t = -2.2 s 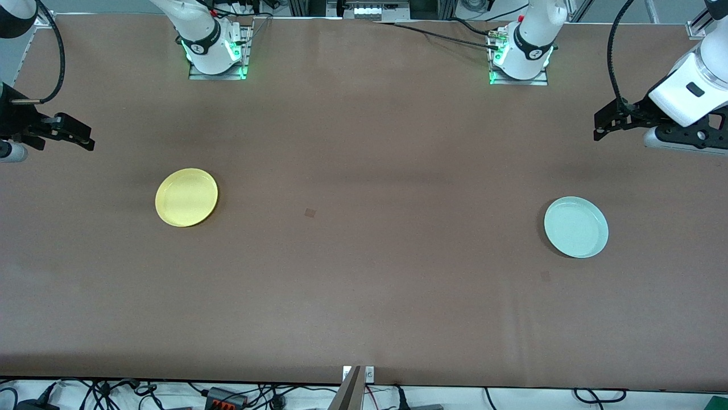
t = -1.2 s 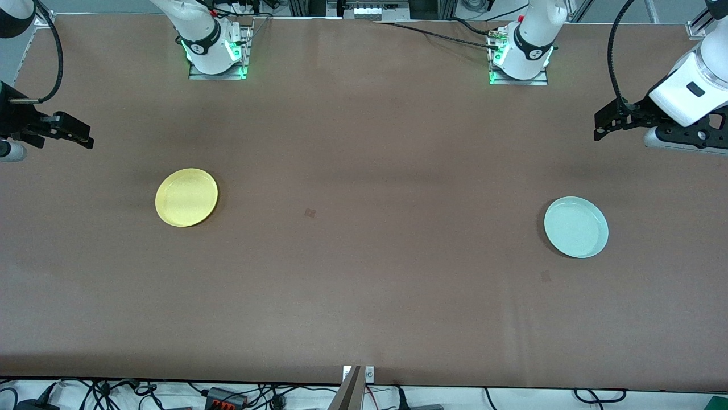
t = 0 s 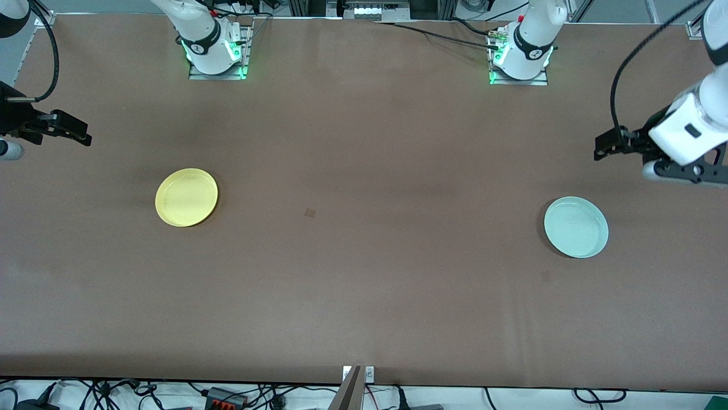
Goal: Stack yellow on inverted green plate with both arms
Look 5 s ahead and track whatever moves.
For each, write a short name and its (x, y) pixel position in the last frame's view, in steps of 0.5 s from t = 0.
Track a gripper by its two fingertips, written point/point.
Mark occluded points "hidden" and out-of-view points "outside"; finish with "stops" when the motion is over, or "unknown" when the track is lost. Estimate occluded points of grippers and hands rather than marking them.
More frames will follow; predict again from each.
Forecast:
pale green plate: (576, 227) (576, 227) (576, 227) (576, 227) (576, 227) (576, 227) (579, 233) (576, 235) (535, 232) (498, 223) (473, 214)
robot's left gripper: (596, 157)/(641, 162) (621, 191)/(662, 190) (611, 222)/(646, 224) (603, 223)/(630, 229) (598, 232)/(617, 237) (599, 233)/(606, 235) (607, 239)/(608, 240) (612, 243)/(613, 243) (575, 235)/(576, 235) (510, 217)/(511, 217) (502, 204)/(503, 203)
robot's right gripper: (42, 141)/(87, 142) (45, 141)/(90, 142) (45, 141)/(90, 141) (45, 141)/(90, 141) (45, 140)/(90, 141) (46, 140)/(91, 141) (71, 153)/(111, 154) (105, 175)/(139, 176) (127, 189)/(155, 193) (139, 196)/(166, 199) (145, 194)/(171, 196)

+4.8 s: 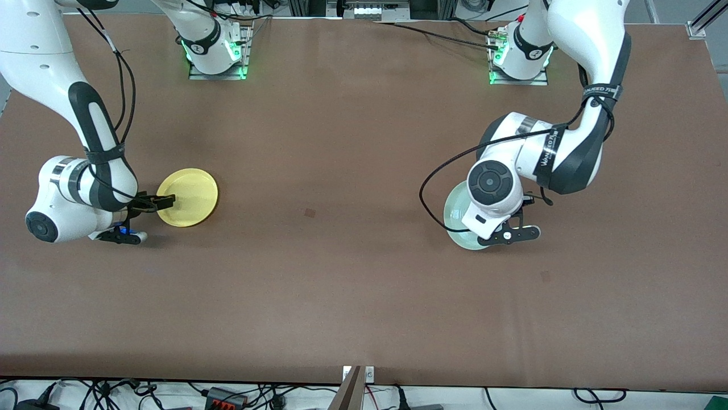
pale green plate: (475, 215) (468, 211) (462, 208) (463, 208) (463, 208) (460, 209) (441, 209) (422, 210) (407, 210) (401, 209) (399, 212)
robot's left gripper: (505, 206)/(506, 206) (493, 199)/(494, 199) (482, 195)/(483, 195) (492, 196)/(493, 196) (483, 192)/(484, 192) (473, 195)/(485, 190) (449, 199)/(474, 188) (433, 201)/(458, 192) (386, 205)/(412, 198) (378, 205)/(405, 199) (371, 205)/(397, 199)
robot's right gripper: (145, 194)/(171, 197) (152, 193)/(166, 194) (159, 193)/(162, 193) stops

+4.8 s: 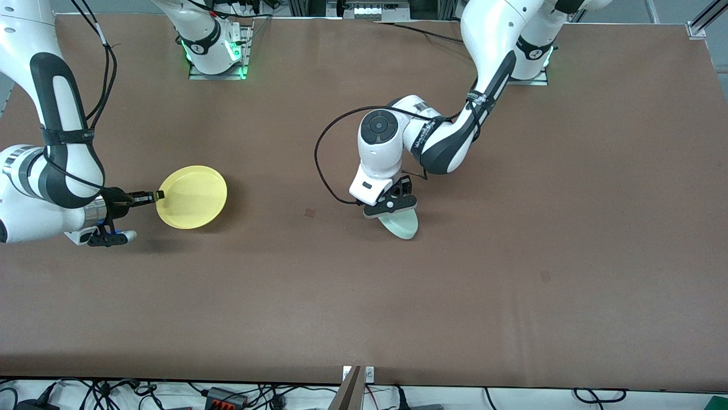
yellow plate: (192, 197) (190, 197) (192, 194) (206, 192) (259, 192) (325, 197) (356, 202) (387, 207) (407, 210) stops
robot's left gripper: (369, 205)/(396, 199) (368, 211)/(395, 204) (369, 212)/(397, 206) (429, 213)/(464, 210) (502, 208)/(544, 208) (558, 181)/(603, 183) (598, 156)/(644, 160) (612, 150)/(658, 153) (609, 150)/(655, 153) stops
robot's right gripper: (160, 194)/(161, 194) (159, 194)/(159, 194) (158, 195)/(159, 195) (169, 190)/(170, 190) (228, 189)/(229, 189) (303, 190)/(303, 190) (348, 193)/(349, 193) (367, 195)/(368, 196) (382, 192)/(382, 193) stops

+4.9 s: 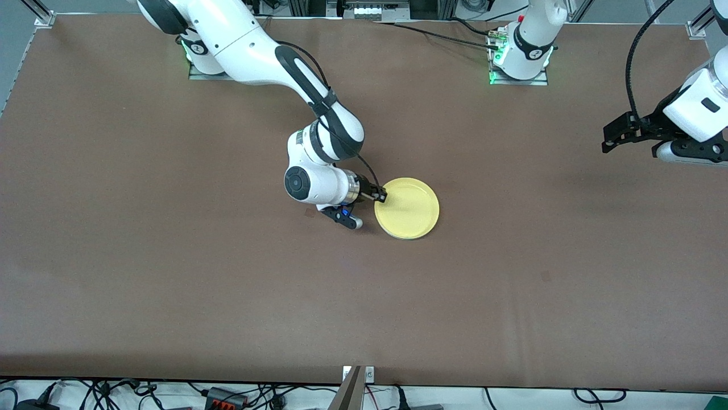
robot's right gripper: (381, 191)/(381, 191) (377, 190)/(383, 193) (355, 189)/(381, 198) (271, 177)/(304, 185) (176, 178)/(212, 187) (114, 180)/(154, 185) (30, 170)/(75, 172) (30, 162)/(76, 164) (40, 148)/(85, 150) stops

